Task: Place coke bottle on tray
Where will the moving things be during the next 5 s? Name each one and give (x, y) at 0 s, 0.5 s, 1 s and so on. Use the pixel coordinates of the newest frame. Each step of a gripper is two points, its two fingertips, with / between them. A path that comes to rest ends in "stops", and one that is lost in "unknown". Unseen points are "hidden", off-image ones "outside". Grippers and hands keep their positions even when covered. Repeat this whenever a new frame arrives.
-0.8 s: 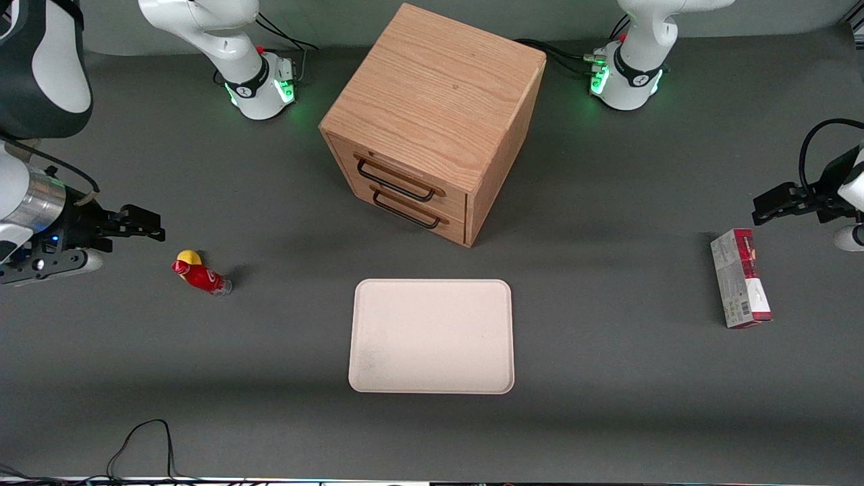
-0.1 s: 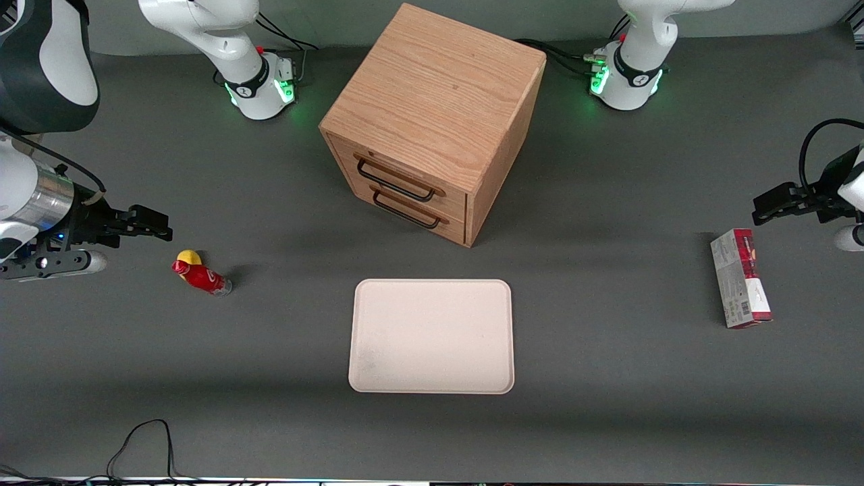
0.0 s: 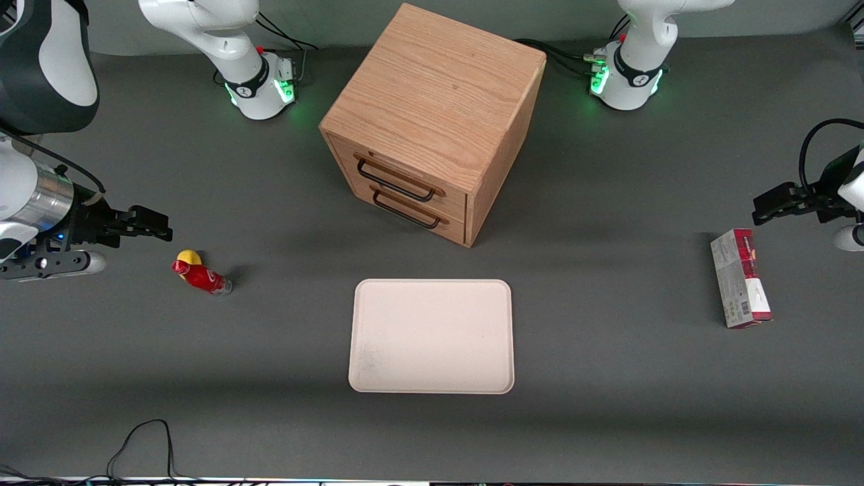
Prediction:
red coke bottle: (203, 278) (203, 278) (203, 278) (203, 278) (203, 278) (203, 278) (203, 278) (202, 278) (202, 276) (201, 273) (166, 249)
gripper: (122, 242)/(170, 237) (111, 240)/(158, 237) (110, 237)/(156, 235) (67, 201)/(114, 196) (86, 222)/(132, 217) (137, 278)/(177, 273) (158, 276)/(196, 270) (161, 272)/(200, 267) (180, 271)/(195, 269) (181, 271)/(193, 269) (133, 245)/(147, 243)

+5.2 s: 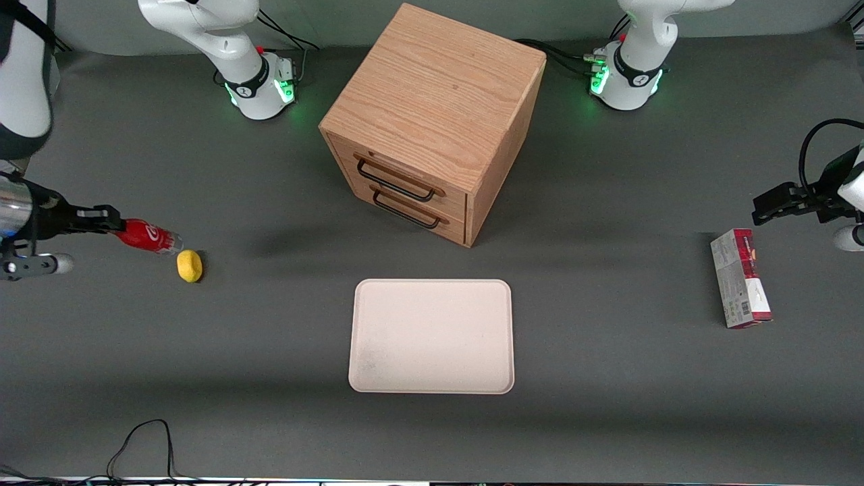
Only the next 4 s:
red coke bottle: (146, 236) (164, 256) (258, 323) (306, 343) (345, 350) (354, 355) (362, 355) stops
gripper: (110, 229)/(126, 228) (123, 250)/(139, 249) (234, 316)/(247, 322) (283, 332)/(294, 340) (327, 338)/(339, 345) (337, 342)/(349, 347) (347, 341)/(360, 345) (334, 339)/(368, 350) (328, 337)/(367, 349)

